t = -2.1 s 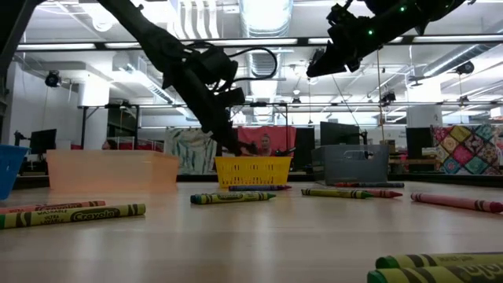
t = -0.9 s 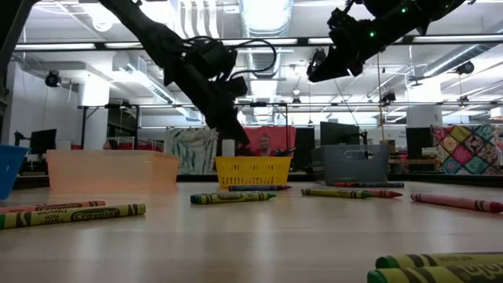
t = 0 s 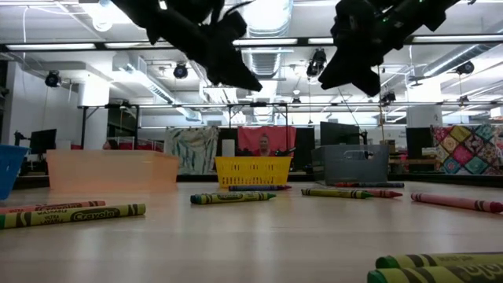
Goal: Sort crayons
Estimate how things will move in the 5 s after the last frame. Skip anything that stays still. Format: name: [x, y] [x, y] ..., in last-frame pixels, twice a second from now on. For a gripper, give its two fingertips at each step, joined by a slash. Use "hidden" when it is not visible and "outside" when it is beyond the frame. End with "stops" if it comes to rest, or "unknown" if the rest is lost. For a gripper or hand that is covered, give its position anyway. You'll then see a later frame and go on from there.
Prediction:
green crayon with yellow wrapper: [337, 193] [337, 193] [337, 193] [337, 193] [337, 193] [337, 193] [330, 193] [325, 193] [301, 141] [314, 118] hidden
robot's left gripper: [259, 88]/[259, 87] [262, 60]/[262, 58] [247, 18]/[246, 14] outside outside outside outside outside outside stops
robot's right gripper: [320, 82]/[322, 86] [325, 100]/[327, 105] [337, 138]/[339, 142] [331, 158]/[334, 160] [318, 163]/[321, 163] [323, 180]/[327, 181] [322, 197]/[326, 196] [317, 195]/[317, 195] [292, 141]/[292, 141] [304, 114]/[304, 114] [343, 133]/[344, 133]

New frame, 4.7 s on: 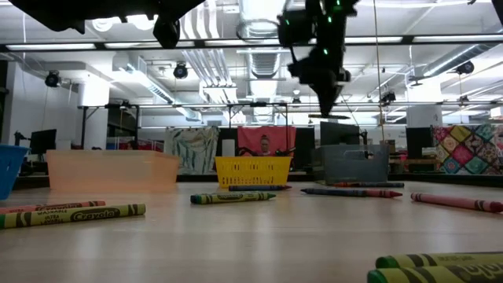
robot's left gripper: outside outside outside outside [213, 8]/[212, 5] [224, 45]/[224, 43] [248, 99]/[248, 97] [259, 150]/[259, 150] [261, 171]/[263, 175] [257, 184]/[258, 189] [253, 193]/[253, 195]
robot's right gripper: [325, 116]/[325, 116] [344, 145]/[344, 145] [342, 157]/[342, 157] [336, 162]/[338, 162] [330, 151]/[333, 151] [314, 97]/[316, 98] [314, 63]/[315, 65] [321, 72]/[321, 75] stops

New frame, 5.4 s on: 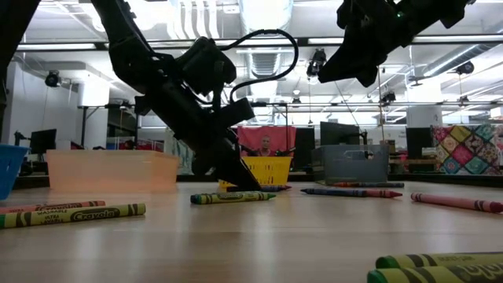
blue crayon: [255, 189] [248, 155] [193, 127] [147, 130] hidden hidden hidden hidden hidden hidden hidden
robot's left gripper: [253, 193]/[253, 193] [247, 153]/[247, 153] [190, 114]/[190, 114] [129, 140]/[129, 140] [128, 160]/[128, 160] [143, 166]/[143, 166] [143, 167]/[142, 168] [144, 162]/[143, 164] [161, 123]/[162, 123] [193, 82]/[193, 81] [217, 65]/[218, 64]
robot's right gripper: [320, 77]/[320, 79] [320, 77]/[320, 79] [320, 77]/[320, 79] [319, 76]/[319, 79] [319, 76]/[319, 79] [319, 77]/[320, 80] [320, 77]/[320, 80] [320, 78]/[320, 80] [320, 78]/[320, 80] [319, 77]/[320, 80] [338, 92]/[339, 95]

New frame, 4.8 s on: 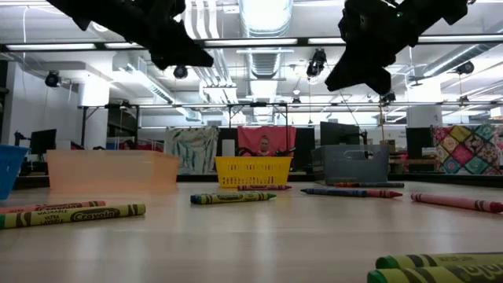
robot's left gripper: [211, 64]/[211, 63] [227, 73]/[227, 71] [234, 71]/[234, 70] stops
robot's right gripper: [327, 84]/[328, 87] [368, 108]/[370, 112] [483, 145]/[486, 147] outside outside outside outside outside outside outside outside

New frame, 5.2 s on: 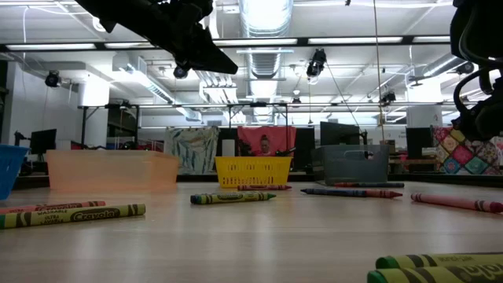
red-orange crayon: hidden hidden [394, 107] [303, 24] [297, 16] [297, 16] [290, 20] [172, 40] [38, 62] hidden hidden
robot's left gripper: [234, 71]/[235, 70] [236, 64]/[237, 63] [250, 27]/[249, 23] [280, 36]/[276, 18] [297, 33]/[296, 14] [305, 23]/[304, 18] [295, 30]/[295, 30] [173, 47]/[173, 46] outside outside outside
robot's right gripper: outside outside [378, 93]/[378, 93] [300, 4]/[300, 4] outside outside outside outside/[307, 4] outside/[307, 12] [307, 4]/[307, 16] [308, 7]/[308, 19]

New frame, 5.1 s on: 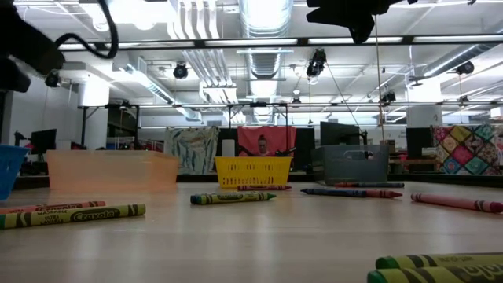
green crayon with yellow wrapper: [237, 197] [237, 197] [237, 197] [237, 197] [237, 197] [237, 197] [237, 197] [239, 198] [250, 200] [264, 204] [273, 205]
yellow crayon: [231, 196] [231, 196] [231, 196] [231, 196] [231, 196] [231, 196] [231, 196] [231, 196] [231, 196] [231, 192] [235, 178]
robot's left gripper: outside [63, 93]/[58, 92] [180, 80]/[179, 79] [209, 92]/[210, 91] [218, 106]/[220, 103] [232, 142]/[234, 140] [226, 168]/[230, 167] [223, 183]/[226, 185] [219, 194]/[222, 197] [215, 199]/[216, 199] [222, 167]/[222, 167]
robot's right gripper: [308, 7]/[308, 19] [302, 30]/[303, 40] [305, 67]/[306, 72] [339, 92]/[339, 94] [332, 100]/[333, 103] [330, 97]/[331, 101] [327, 95]/[328, 100] [327, 95]/[328, 99] [324, 117]/[326, 120] [320, 129]/[321, 131] [311, 121]/[312, 123]

